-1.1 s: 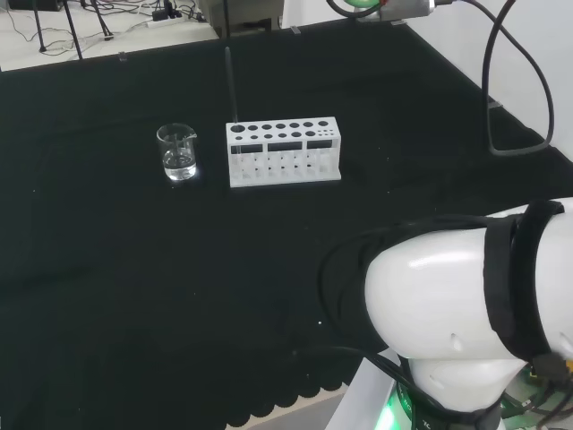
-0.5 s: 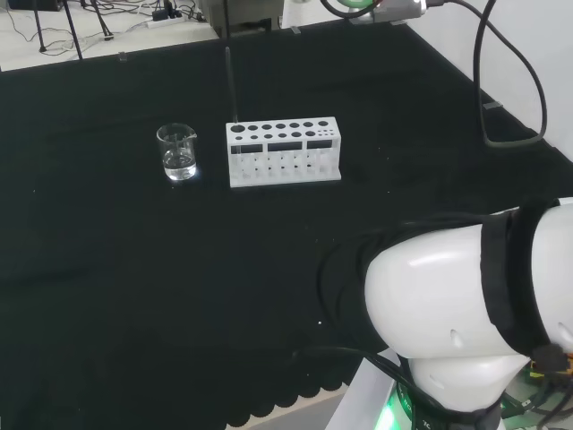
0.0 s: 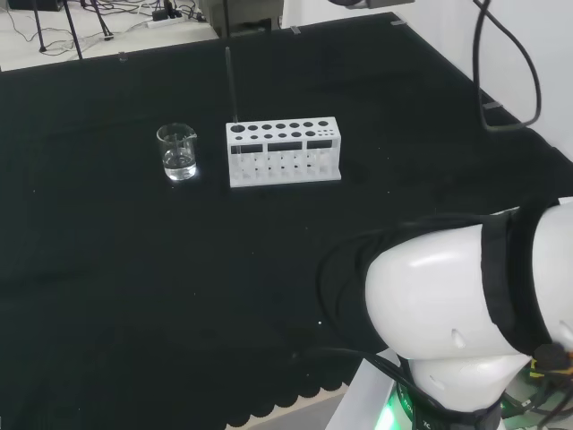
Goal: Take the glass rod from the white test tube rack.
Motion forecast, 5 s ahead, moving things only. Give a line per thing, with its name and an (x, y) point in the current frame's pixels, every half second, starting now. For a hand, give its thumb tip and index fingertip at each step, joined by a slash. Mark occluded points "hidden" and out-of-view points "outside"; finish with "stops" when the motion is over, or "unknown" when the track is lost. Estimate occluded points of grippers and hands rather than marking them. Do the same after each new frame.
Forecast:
five-fingered robot hand: outside outside outside outside (288, 17)/(231, 11) (281, 33)/(226, 27) (277, 43)/(220, 38) (276, 51)/(221, 48) (276, 59)/(222, 58) (276, 66)/(222, 66) (275, 67)/(223, 63)

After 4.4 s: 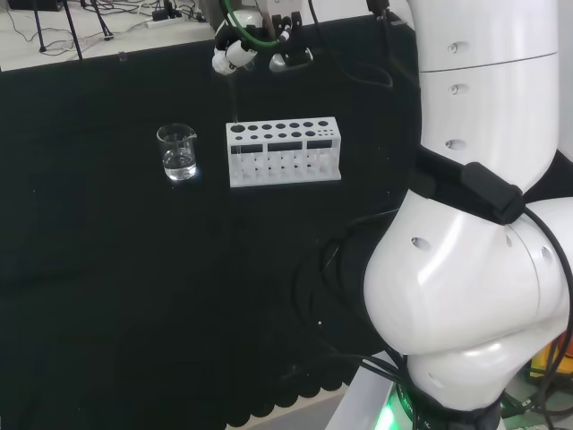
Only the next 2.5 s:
glass rod: (234, 111) (231, 106) (228, 100) (227, 88) (229, 65) (223, 48)
white test tube rack: (284, 151) (280, 150) (277, 149) (273, 147) (270, 146) (269, 146)
five-fingered robot hand: (276, 65)/(222, 66) (275, 66)/(223, 64) (275, 67)/(224, 61) (275, 58)/(225, 52) (274, 32)/(225, 33) (271, 14)/(219, 16)

